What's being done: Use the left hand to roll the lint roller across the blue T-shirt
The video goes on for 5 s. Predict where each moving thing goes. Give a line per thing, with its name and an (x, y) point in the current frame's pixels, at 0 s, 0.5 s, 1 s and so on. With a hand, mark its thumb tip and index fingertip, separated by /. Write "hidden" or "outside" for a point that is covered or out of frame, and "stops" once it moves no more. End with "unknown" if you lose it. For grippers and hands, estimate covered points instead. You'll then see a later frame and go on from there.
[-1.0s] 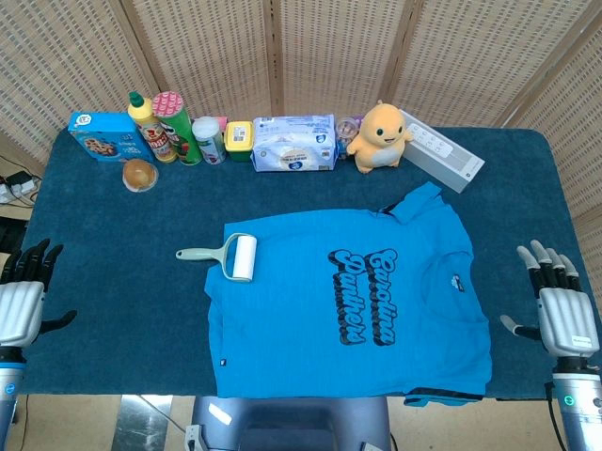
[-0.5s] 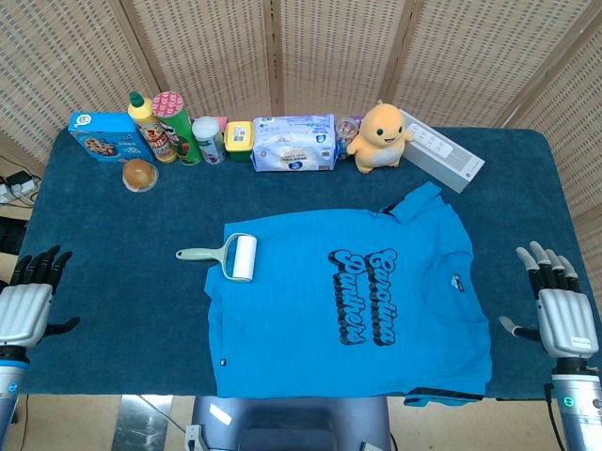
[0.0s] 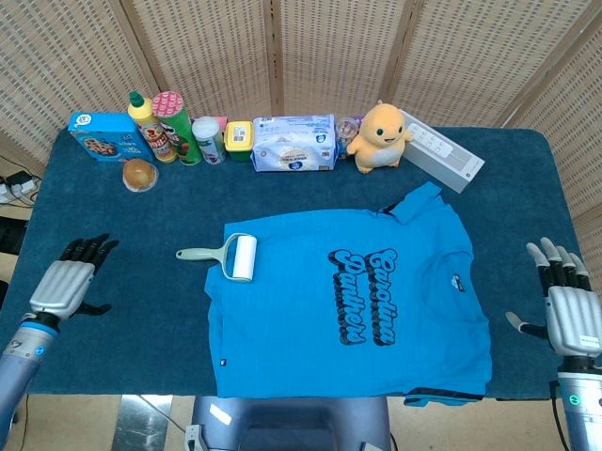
left robot hand: (111, 306)/(119, 241) (165, 293)/(185, 234) (185, 290)/(207, 235) (195, 295)/(219, 244) (203, 293)/(224, 243) (209, 290)/(223, 246) (211, 285)/(221, 248) (211, 278)/(217, 247) (210, 267)/(214, 244) (213, 263)/(218, 243) (214, 266)/(224, 244)
right robot hand: (507, 313)/(529, 243) (515, 308)/(540, 240) (518, 306)/(546, 238) (521, 307)/(551, 238) (521, 307)/(552, 238) stops

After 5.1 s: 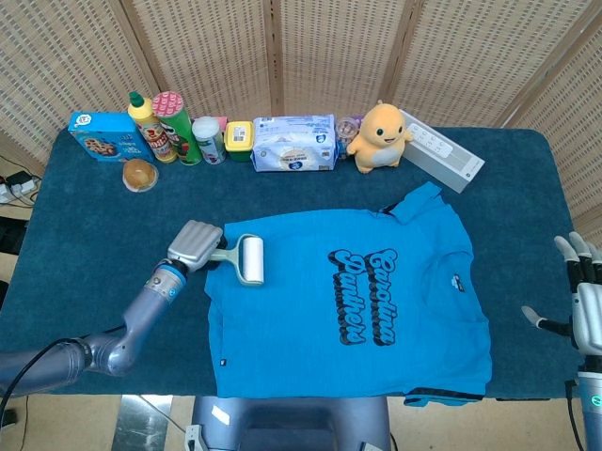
pale green lint roller: (228, 257) (231, 256) (241, 256) (257, 255) (277, 252) (300, 251) (318, 254) (306, 253) (273, 252) (236, 251) (217, 254)
left robot hand: (214, 266)/(225, 244) (220, 263)/(229, 242) (231, 263)/(241, 242) (249, 262)/(259, 241) (268, 260)/(277, 240) (293, 259)/(305, 239) (311, 261)/(324, 241) (298, 261)/(311, 241) (264, 260)/(277, 240) (227, 261)/(239, 240) (209, 266)/(222, 238)
right robot hand: (523, 306)/(556, 237) (520, 307)/(551, 238) (525, 306)/(557, 236) (530, 304)/(564, 235) (535, 302)/(573, 232) (540, 300)/(579, 231) (543, 300)/(583, 230) (541, 300)/(582, 231) (538, 302)/(578, 232) (534, 303)/(572, 233) (531, 305)/(567, 235)

